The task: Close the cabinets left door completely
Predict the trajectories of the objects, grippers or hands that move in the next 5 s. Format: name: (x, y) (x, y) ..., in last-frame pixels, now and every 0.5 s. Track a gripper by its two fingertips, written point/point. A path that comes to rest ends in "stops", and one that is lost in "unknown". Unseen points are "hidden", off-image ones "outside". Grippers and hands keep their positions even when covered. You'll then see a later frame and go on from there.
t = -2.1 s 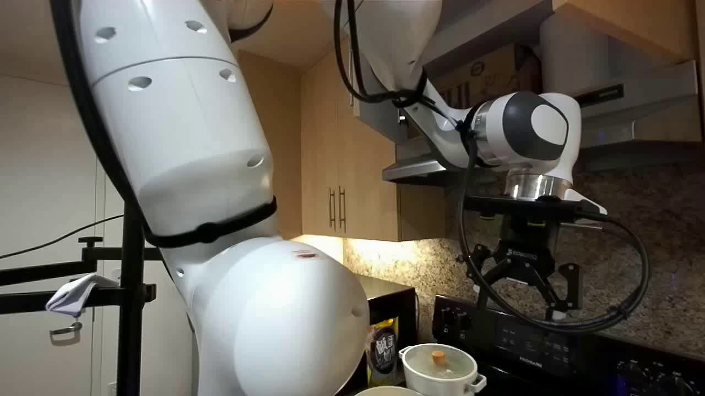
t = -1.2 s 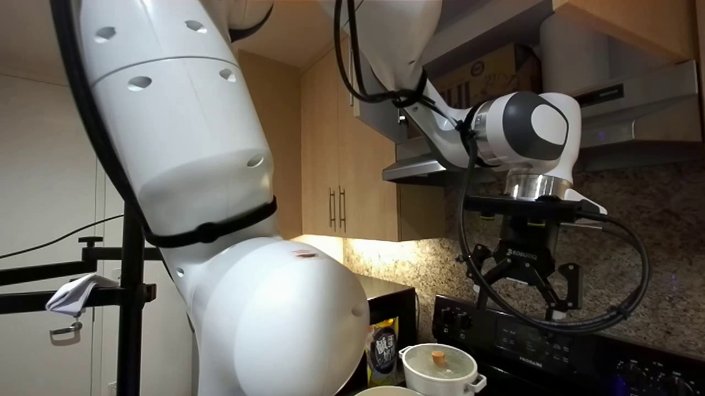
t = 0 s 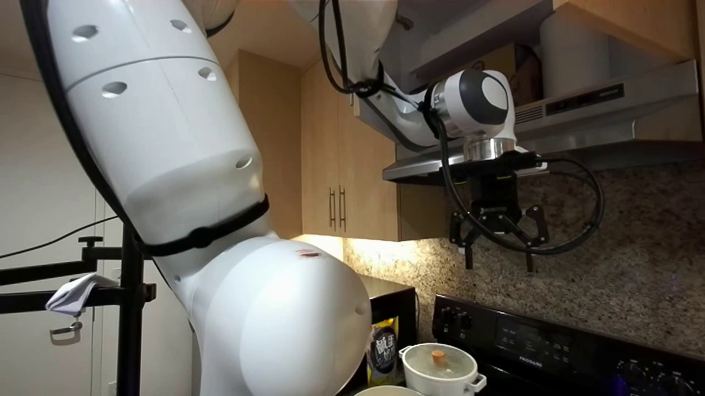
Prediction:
gripper: (530, 272)/(474, 270) (526, 237)/(470, 245) (522, 197)/(468, 212) (518, 155)/(467, 182) (506, 116)/(455, 150) (487, 60)/(444, 104) outside/(448, 40) outside/(453, 17) outside/(463, 28) outside/(503, 37) outside/(524, 11)

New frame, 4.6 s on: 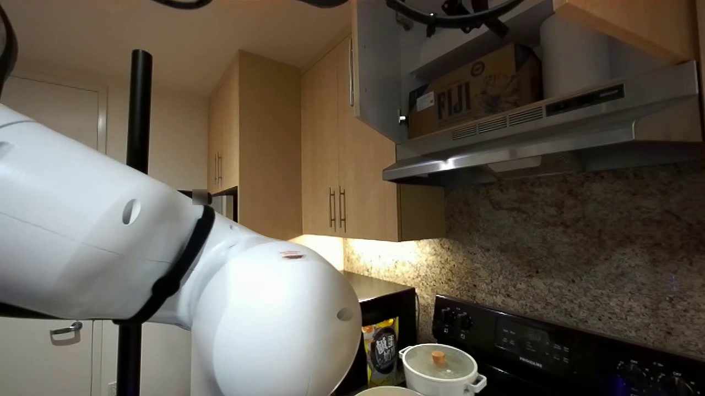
wooden cabinet door with metal handle: (633, 20) (633, 20) (624, 21) (613, 23) (593, 29) (580, 35) (577, 38) stops
gripper: outside/(509, 31) outside/(527, 9) outside/(525, 14) outside/(508, 27) (511, 22)/(467, 55) (484, 55)/(446, 81) (452, 41)/(419, 69) outside/(436, 36) (510, 25)/(466, 60) (509, 140)/(462, 151) (502, 232)/(456, 228)

